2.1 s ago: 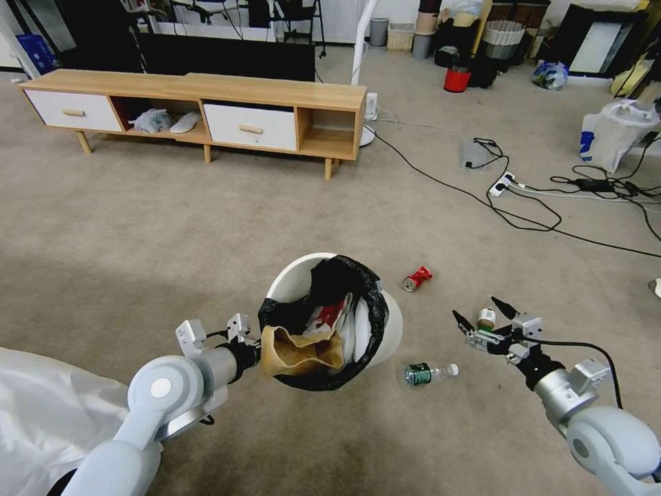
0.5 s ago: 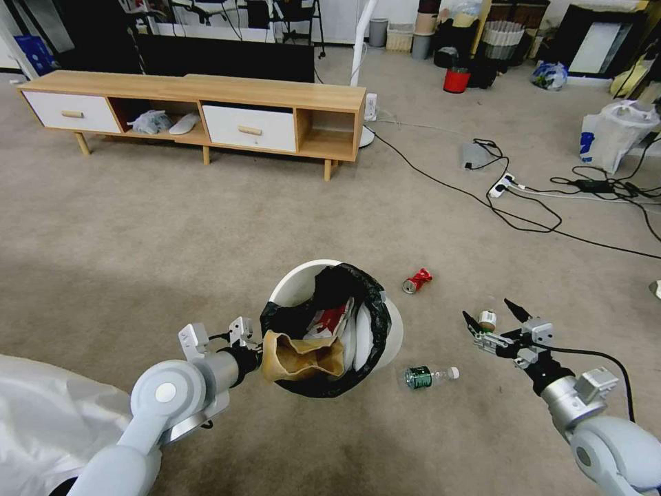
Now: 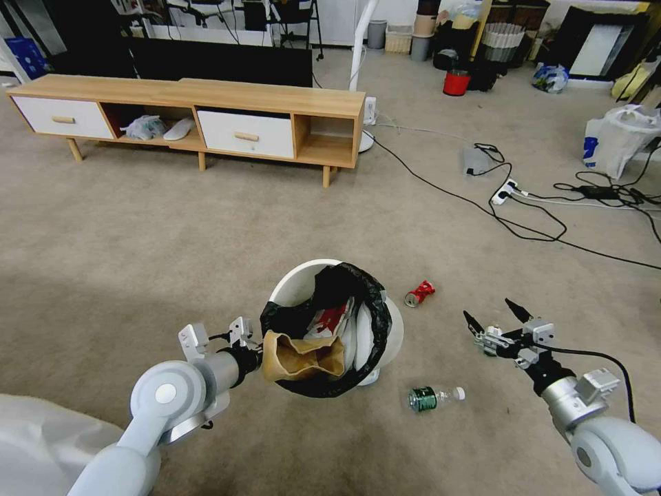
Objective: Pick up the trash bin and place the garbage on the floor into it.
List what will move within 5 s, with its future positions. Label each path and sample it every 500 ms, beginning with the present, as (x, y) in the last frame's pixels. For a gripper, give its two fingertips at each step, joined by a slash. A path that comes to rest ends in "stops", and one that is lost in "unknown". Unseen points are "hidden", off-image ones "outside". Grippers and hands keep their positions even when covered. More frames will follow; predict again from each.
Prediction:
white trash bin with black liner: (332, 328) (333, 329) (339, 331) (340, 329) (345, 333) (343, 329) (341, 331) stops
clear water bottle with green label: (432, 398) (435, 411) stops
brown paper bag: (302, 357) (303, 359) (308, 360) stops
robot's right gripper: (508, 302)/(467, 314) (508, 303)/(467, 315) (506, 313)/(467, 330) (497, 320)/(465, 344) (484, 347)/(459, 375) (487, 369)/(463, 395) (450, 369)/(431, 397) (418, 376)/(404, 406) (422, 386)/(411, 418) (425, 397)/(416, 430) (440, 404)/(432, 438)

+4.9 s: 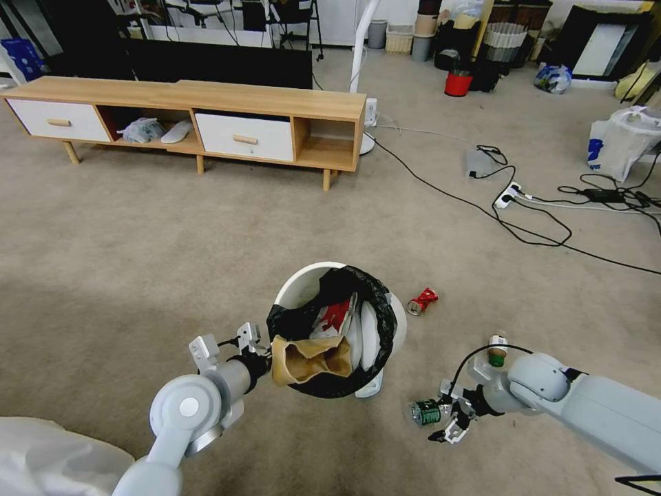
white trash bin with black liner: (337, 330) (339, 331) (340, 331) (340, 331) (338, 333) (338, 333) (338, 334) (339, 335) (342, 339) (346, 344) (348, 346)
clear water bottle with green label: (435, 411) (435, 411) (435, 411) (434, 410) (434, 408) (434, 408) (434, 408) (430, 405) (453, 392) (483, 378) (480, 347)
brown paper bag: (310, 360) (312, 362) (314, 362) (314, 362) (312, 363) (311, 363) (311, 364) (313, 365) (315, 368) (318, 372) (320, 373)
robot's left gripper: (297, 339)/(298, 339) (299, 342)/(299, 342) (301, 341)/(302, 341) (300, 341)/(300, 341) (299, 342)/(299, 342) (299, 342)/(299, 342) (298, 342)/(298, 342) (301, 343)/(301, 343) (304, 345)/(304, 345) (307, 349)/(307, 349) (305, 353)/(306, 353)
robot's right gripper: (437, 403)/(429, 437) (447, 402)/(438, 436) (450, 397)/(441, 429) (451, 400)/(441, 432) (450, 400)/(441, 432) (446, 400)/(437, 431) (444, 400)/(436, 425) (440, 405)/(437, 414) (446, 399)/(443, 407) (481, 396)/(477, 403) (505, 339)/(499, 346)

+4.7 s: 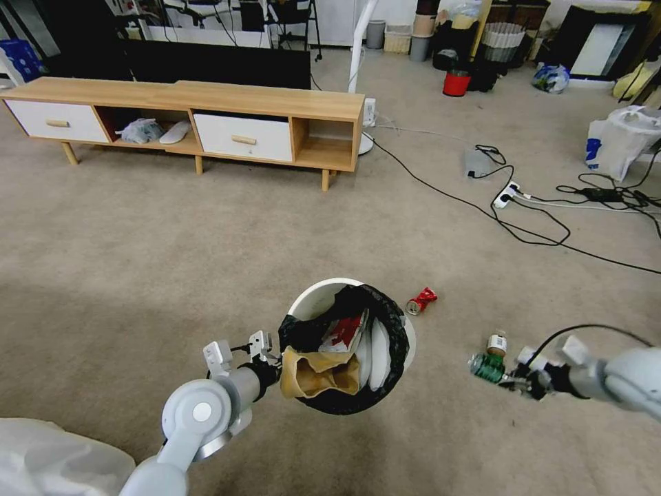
white trash bin with black liner: (347, 346) (349, 346) (350, 346) (356, 348) (367, 352) (373, 347) (380, 340) (386, 337) stops
clear water bottle with green label: (495, 372) (471, 331) (447, 289) (426, 260) (409, 253) (389, 271) (377, 291) (375, 297) (374, 299) (374, 302) (375, 307)
brown paper bag: (319, 373) (321, 373) (322, 373) (327, 375) (337, 377) (344, 372) (350, 366) (356, 365) stops
robot's left gripper: (306, 350)/(307, 350) (302, 355)/(302, 355) (301, 352)/(301, 352) (316, 354)/(316, 353) (325, 357)/(325, 357) (333, 355)/(334, 355) (338, 351)/(338, 351) stops
robot's right gripper: (508, 373)/(503, 380) (500, 312)/(493, 318) (468, 281)/(460, 288) (428, 269)/(420, 277) (418, 255)/(411, 264) (390, 281)/(384, 292) (379, 300)/(374, 312) (379, 304)/(374, 316) (380, 305)/(375, 317) (380, 306)/(375, 318) (382, 301)/(372, 326)

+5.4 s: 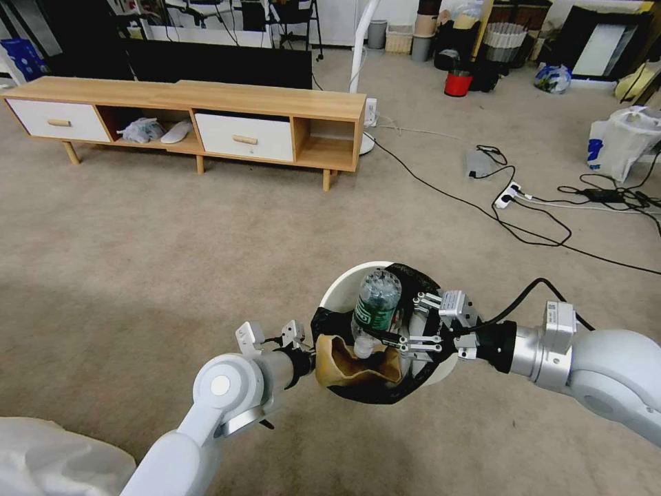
white trash bin with black liner: (384, 333) (383, 333) (381, 332) (380, 332) (379, 333) (378, 334) (369, 334) (364, 328) (363, 320) (357, 311) (358, 309)
clear water bottle with green label: (376, 310) (379, 312) (379, 314) (384, 314) (387, 314) (386, 315) (378, 315) (372, 309) (370, 301) (365, 292) (365, 289)
brown paper bag: (356, 362) (356, 362) (354, 362) (350, 354) (347, 348) (346, 349) (340, 350) (335, 346) (334, 339) (329, 330) (330, 329)
robot's left gripper: (341, 349)/(342, 348) (341, 348)/(341, 348) (339, 348)/(339, 347) (338, 347)/(338, 347) (338, 349)/(338, 349) (337, 351)/(337, 351) (327, 354)/(327, 353) (324, 346)/(324, 346) (322, 338)/(322, 338) (319, 329)/(319, 329) (320, 329)/(320, 329)
robot's right gripper: (384, 299)/(370, 331) (383, 299)/(369, 332) (382, 301)/(368, 340) (387, 292)/(368, 346) (388, 287)/(368, 342) (388, 271)/(366, 327) (393, 245)/(367, 303) (416, 220)/(383, 268) (456, 212)/(418, 244) (482, 226)/(440, 242) (538, 254)/(491, 259)

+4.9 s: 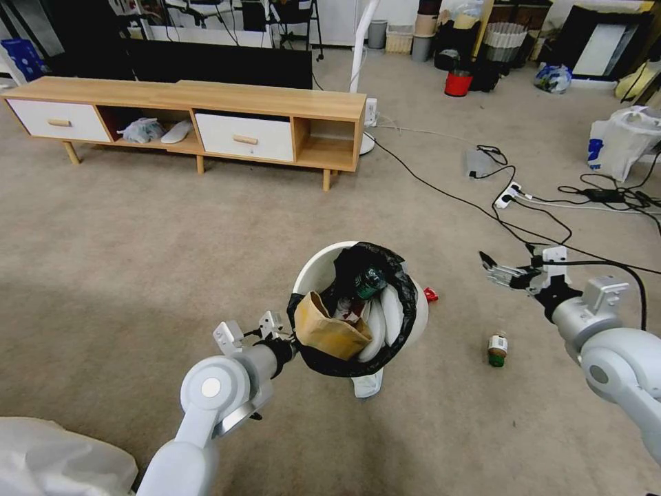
white trash bin with black liner: (357, 309) (360, 309) (369, 312) (369, 316) (370, 318) (369, 318) (370, 319) (367, 319) stops
clear water bottle with green label: (365, 289) (367, 290) (375, 292) (375, 296) (376, 299) (375, 299) (377, 300) (374, 301) stops
brown paper bag: (329, 329) (333, 330) (341, 331) (340, 334) (341, 337) (340, 337) stops
robot's left gripper: (320, 329)/(320, 329) (321, 329)/(321, 328) (330, 331)/(330, 331) (330, 334)/(330, 334) (329, 336)/(330, 336) stops
robot's right gripper: (524, 243)/(478, 251) (551, 286)/(504, 285) (559, 321)/(513, 311) (540, 338)/(499, 323) (520, 356)/(483, 341) (513, 363)/(477, 347) (514, 355)/(478, 339) stops

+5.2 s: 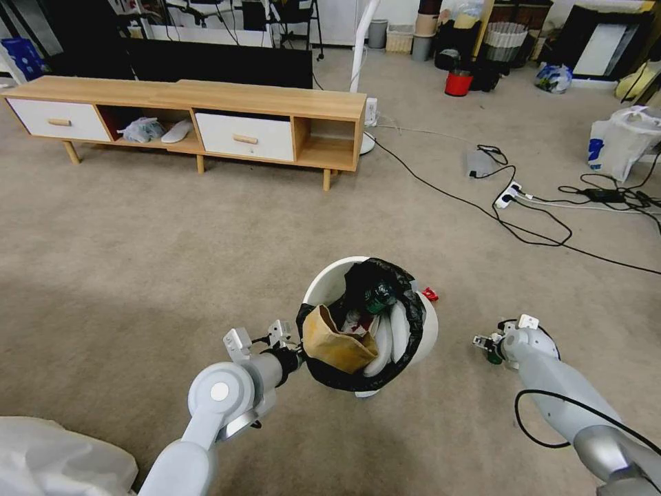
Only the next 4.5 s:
tea bottle with green cap: (496, 347) (494, 345) (495, 342) (506, 340) (544, 330) (543, 291) (520, 242) (501, 215) (469, 199) (418, 212)
robot's right gripper: (510, 356)/(477, 341) (502, 353)/(485, 345) (500, 353)/(488, 348) (512, 351)/(500, 346) (550, 349)/(535, 344) (552, 308)/(536, 304) (528, 275)/(511, 273) (511, 249)/(495, 248) (476, 230)/(459, 232) (435, 247)/(418, 253)

